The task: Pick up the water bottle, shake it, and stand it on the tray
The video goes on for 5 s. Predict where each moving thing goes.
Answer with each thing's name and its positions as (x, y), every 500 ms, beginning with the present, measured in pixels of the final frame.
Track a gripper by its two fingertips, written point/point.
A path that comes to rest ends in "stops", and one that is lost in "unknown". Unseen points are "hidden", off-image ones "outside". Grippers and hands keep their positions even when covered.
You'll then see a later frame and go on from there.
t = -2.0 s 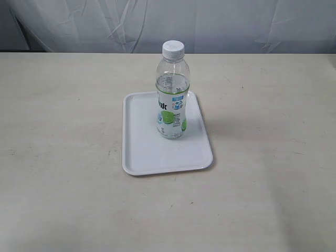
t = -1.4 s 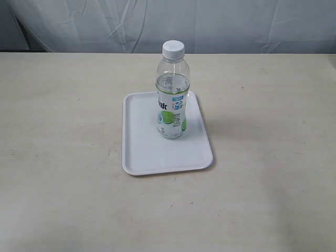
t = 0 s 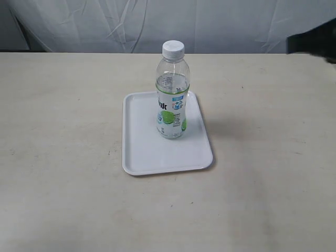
clear water bottle with white cap: (172, 93) (172, 93) (172, 93) (172, 93) (172, 93) (172, 93) (171, 91) (180, 86) (196, 75) (258, 71) (291, 85)
robot's right gripper: (316, 46)/(316, 46) (223, 97)/(223, 97) (203, 125)/(217, 119) (171, 109)/(214, 92) (156, 95)/(198, 81) (149, 95)/(188, 80) (153, 86)/(180, 79) (155, 71)/(186, 61) (152, 69)/(191, 52) (227, 75)/(271, 49) (253, 84)/(301, 63)

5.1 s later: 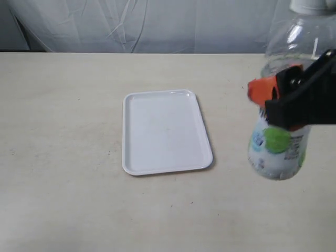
clear water bottle with white cap: (290, 90) (268, 123) (286, 110) (299, 114) (296, 112) (294, 93) (284, 97) (259, 118) (258, 91) (277, 84) (286, 89)
robot's right gripper: (245, 95)/(292, 75) (224, 125)/(267, 102) (242, 110)/(284, 89) (303, 83)/outside (269, 118)/(315, 100) (244, 158)/(286, 135) (252, 176)/(293, 152) (215, 169)/(254, 144) (200, 69)/(249, 46) (214, 98)/(258, 74) (231, 93)/(279, 70)

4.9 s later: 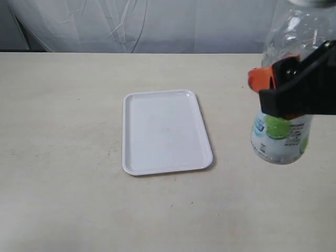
clear water bottle with white cap: (292, 79) (260, 132) (245, 137) (234, 129) (223, 121) (208, 119) (169, 109) (169, 107) (172, 87) (169, 96) (168, 96)
robot's right gripper: (245, 82)/(295, 62) (208, 133)/(250, 106) (196, 155)/(236, 129) (173, 154)/(208, 121) (195, 120)/(233, 102) (183, 116)/(215, 100) (135, 124)/(162, 107) (159, 103)/(185, 86) (149, 89)/(174, 72) (149, 100)/(172, 82) (146, 100)/(170, 83)

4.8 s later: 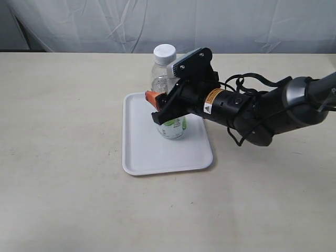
robot's right gripper: (149, 99)/(172, 82) (147, 120)/(174, 104) (159, 124)/(187, 108) (193, 135)/(202, 130) (238, 165)/(238, 165) (252, 171)/(252, 171) (325, 132)/(325, 132) outside outside outside outside

